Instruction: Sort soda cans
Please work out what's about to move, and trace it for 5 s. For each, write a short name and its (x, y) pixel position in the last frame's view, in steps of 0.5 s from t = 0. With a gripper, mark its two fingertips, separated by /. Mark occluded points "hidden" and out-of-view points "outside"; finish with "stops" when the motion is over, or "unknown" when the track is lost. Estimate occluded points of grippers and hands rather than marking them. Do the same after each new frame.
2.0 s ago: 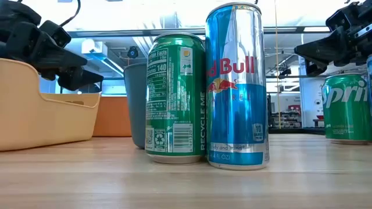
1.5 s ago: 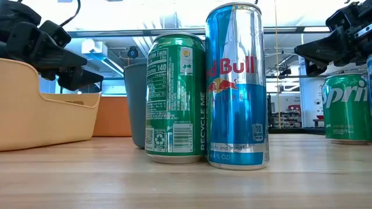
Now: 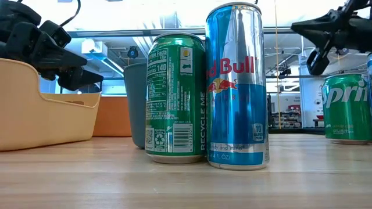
dark teal plastic bin: (187, 106) (187, 106) (187, 106) (187, 106) (187, 106) hidden hidden (241, 84) (263, 106) (271, 112) (272, 112)
left gripper: (88, 61)/(104, 78) (88, 61)/(104, 78) (88, 61)/(104, 78) (88, 60)/(104, 78) (89, 57)/(104, 76) (93, 50)/(104, 71) (100, 42)/(102, 63) (104, 34)/(101, 55) (101, 42)/(95, 65) (95, 59)/(83, 80) (93, 91)/(70, 103)
right gripper: (291, 27)/(309, 73) (255, 33)/(274, 66) (224, 45)/(245, 66) (217, 77)/(238, 85) (225, 86)/(234, 89) (228, 86)/(232, 86) (227, 79)/(232, 79) (251, 78)/(255, 78) (275, 98)/(279, 98) (276, 102)/(285, 101) (255, 65)/(271, 70)

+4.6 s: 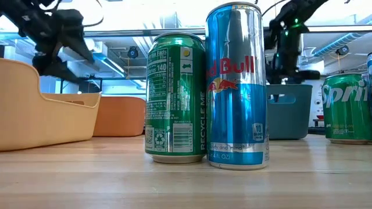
beige plastic bin: (38, 106) (38, 106) (43, 104) (70, 93) (118, 97) (171, 109) (182, 112) stops
left gripper: (94, 63)/(81, 84) (93, 94)/(69, 104) (98, 103)/(75, 105) (135, 87)/(124, 88) (171, 86)/(165, 86) (201, 94)/(196, 94) (209, 101)/(203, 101) (203, 100)/(192, 100) (168, 91)/(157, 91) (135, 87)/(126, 86) (118, 100)/(116, 98)
right gripper: (276, 102)/(286, 101) (253, 62)/(269, 67) (248, 50)/(264, 57) (254, 45)/(266, 52) (260, 44)/(271, 51) (267, 50)/(277, 55) (270, 62)/(283, 67) (267, 60)/(281, 67) (263, 53)/(276, 64) (258, 48)/(269, 61) (251, 49)/(262, 60)

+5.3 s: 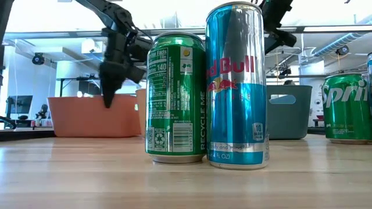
salmon pink plastic bin: (97, 116) (91, 111) (87, 110) (85, 111) (83, 112) (81, 113) (88, 111) (91, 112) (91, 112) (91, 113) (100, 113)
left gripper: (108, 108)/(109, 106) (75, 99)/(78, 97) (45, 99)/(48, 96) (59, 104)/(62, 101) (74, 109)/(75, 106) (89, 114)/(89, 111) (82, 109)/(83, 106) (74, 108)/(77, 105) (73, 102)/(78, 102) (72, 97)/(80, 98) (87, 102)/(93, 102)
right gripper: (247, 49)/(257, 59) (246, 41)/(258, 51) (247, 38)/(260, 48) (243, 39)/(256, 49) (239, 40)/(251, 50) (235, 41)/(247, 51) (215, 63)/(228, 69) (199, 81)/(213, 83) (198, 84)/(212, 85) (198, 87)/(211, 87) (215, 90)/(227, 89)

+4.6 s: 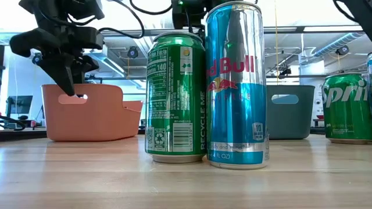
dark teal plastic bin: (276, 112) (276, 112) (276, 112) (279, 112) (285, 111) (287, 110) (287, 110) (287, 109) (286, 110) stops
salmon pink plastic bin: (91, 113) (102, 113) (114, 113) (121, 111) (120, 109) (116, 106) (113, 113) stops
left gripper: (71, 96)/(80, 98) (91, 104)/(97, 103) (110, 111)/(113, 108) (123, 114)/(124, 110) (124, 111)/(125, 107) (123, 106)/(124, 103) (119, 102)/(118, 99) (118, 102)/(117, 99) (120, 99)/(119, 96) (122, 96)/(120, 93) (120, 78)/(117, 74)
right gripper: (198, 87)/(210, 87) (220, 91)/(231, 89) (242, 95)/(251, 91) (258, 100)/(263, 97) (261, 105)/(264, 104) (262, 104)/(265, 103) (268, 103)/(271, 103) (271, 101)/(275, 102) (268, 87)/(273, 87) (266, 73)/(271, 72) (263, 72)/(270, 71)

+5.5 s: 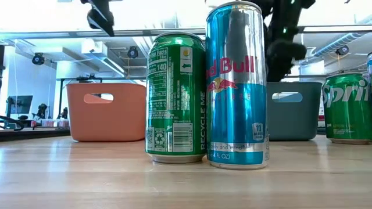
left gripper: (113, 37)/(110, 34) (98, 42)/(95, 39) (84, 47)/(79, 43) (75, 51)/(69, 47) (61, 54)/(56, 50) (23, 44)/(20, 39) outside outside outside outside outside
right gripper: (260, 92)/(269, 92) (271, 98)/(278, 98) (282, 103)/(288, 103) (291, 107)/(296, 107) (285, 97)/(291, 97) (252, 49)/(261, 51) outside outside outside outside outside

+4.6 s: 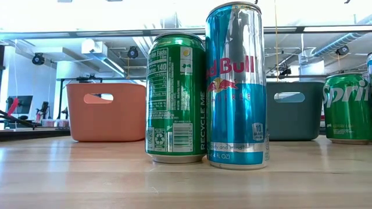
slim silver can: hidden hidden hidden hidden hidden hidden hidden (118, 76) (119, 94) (122, 101) (122, 103)
left gripper: outside outside outside outside outside outside outside (122, 65)/(108, 64) (126, 84)/(114, 83) (130, 91)/(116, 91) (130, 92)/(115, 91)
right gripper: outside outside outside outside outside outside outside outside (239, 8)/(252, 13) (233, 13)/(244, 17) outside

